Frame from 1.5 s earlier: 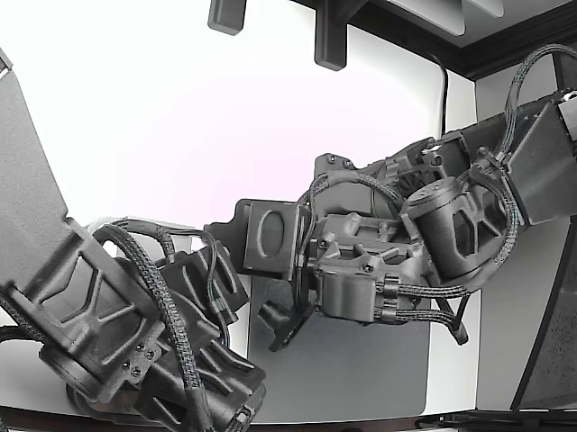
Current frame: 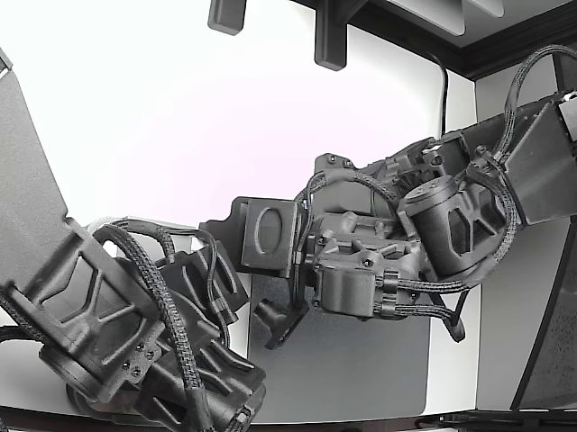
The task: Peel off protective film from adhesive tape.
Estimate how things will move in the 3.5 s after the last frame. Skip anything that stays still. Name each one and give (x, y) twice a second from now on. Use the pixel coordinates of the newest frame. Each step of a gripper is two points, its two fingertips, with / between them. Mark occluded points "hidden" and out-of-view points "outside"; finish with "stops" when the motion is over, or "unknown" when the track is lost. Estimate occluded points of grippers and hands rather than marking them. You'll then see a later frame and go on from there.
small translucent protective film strip: hidden hidden hidden (275, 195) (303, 149) (302, 116) (286, 132) (269, 149)
right gripper: (200, 228)/(202, 237) (222, 207)/(222, 220) (244, 187)/(243, 203) (276, 156)/(271, 182) (311, 104)/(301, 143) (314, 77)/(302, 116) (296, 92)/(286, 132) (279, 108)/(269, 149)

